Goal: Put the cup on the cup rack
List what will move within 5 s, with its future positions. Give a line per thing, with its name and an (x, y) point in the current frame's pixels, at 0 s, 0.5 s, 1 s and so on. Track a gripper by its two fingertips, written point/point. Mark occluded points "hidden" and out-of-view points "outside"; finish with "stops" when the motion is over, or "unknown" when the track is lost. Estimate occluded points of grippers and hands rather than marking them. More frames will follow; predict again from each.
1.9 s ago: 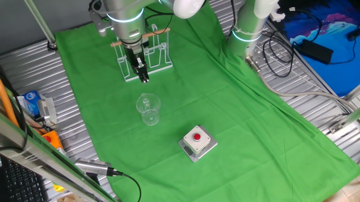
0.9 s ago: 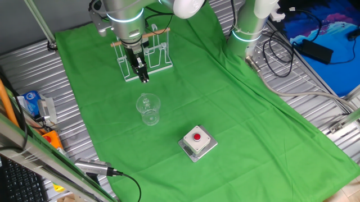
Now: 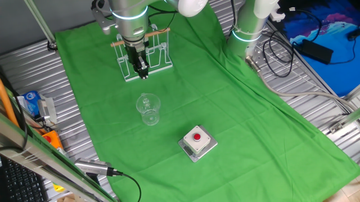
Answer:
gripper: (143, 79)/(136, 69) (140, 75)/(139, 74) (139, 75)/(139, 75) (139, 75)/(139, 75) (139, 75)/(139, 75) (140, 75)/(140, 75) (139, 75)/(139, 75) (140, 75)/(140, 75) (140, 75)/(140, 75) (142, 85)/(142, 85) (139, 95)/(137, 94)

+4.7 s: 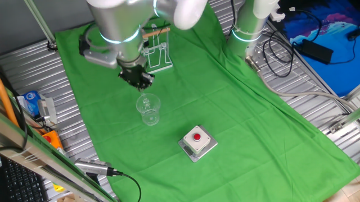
clear plastic cup with handle: (149, 109) (149, 109) (149, 109) (149, 109) (149, 109) (149, 109) (149, 109) (151, 109) (152, 109) (148, 107) (141, 103)
gripper: (141, 90)/(141, 90) (137, 100)/(132, 99) (136, 111)/(126, 111) (137, 112)/(127, 113) (137, 110)/(127, 110) (141, 106)/(130, 107) (146, 108)/(136, 109) (145, 108)/(138, 109) (144, 107)/(143, 107) (142, 104)/(142, 104) (138, 99)/(137, 99)

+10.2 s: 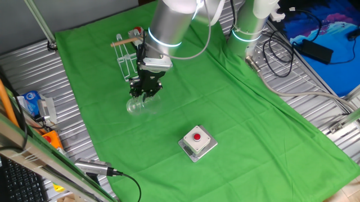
clear plastic cup with handle: (143, 104) (150, 102) (148, 103) (146, 104) (147, 106) (148, 108) (149, 109) (147, 108) (143, 108) (141, 105) (141, 105)
gripper: (142, 101)/(138, 101) (150, 99)/(135, 99) (152, 100)/(132, 100) (150, 102)/(130, 102) (151, 102)/(131, 103) (151, 106)/(131, 106) (152, 109)/(132, 109) (155, 110)/(136, 108) (157, 108)/(138, 106) (153, 105)/(134, 104) (163, 100)/(144, 100)

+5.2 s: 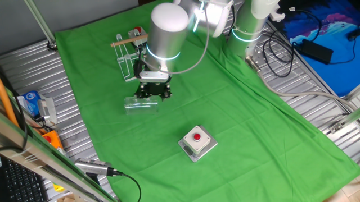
gripper: (162, 100)/(142, 101) (157, 101)/(132, 101) (156, 101)/(133, 102) (154, 101)/(134, 100) (153, 103)/(134, 98) (154, 105)/(133, 95) (152, 106)/(135, 94) (151, 106)/(135, 92) (144, 104)/(126, 92) (142, 107)/(126, 95) (144, 105)/(129, 95)

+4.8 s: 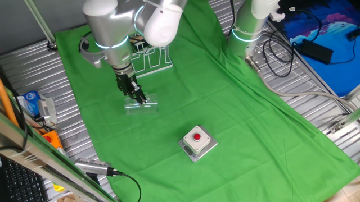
clear plastic cup with handle: (141, 105) (141, 105) (141, 107) (142, 110) (143, 112) stops
gripper: (143, 106)/(127, 95) (145, 108)/(129, 97) (146, 112)/(130, 101) (149, 117)/(133, 106) (153, 118)/(137, 106) (155, 117)/(139, 105) (148, 114)/(130, 102) (148, 109)/(128, 98) (153, 102)/(133, 91) (153, 102)/(133, 91) (147, 106)/(127, 95)

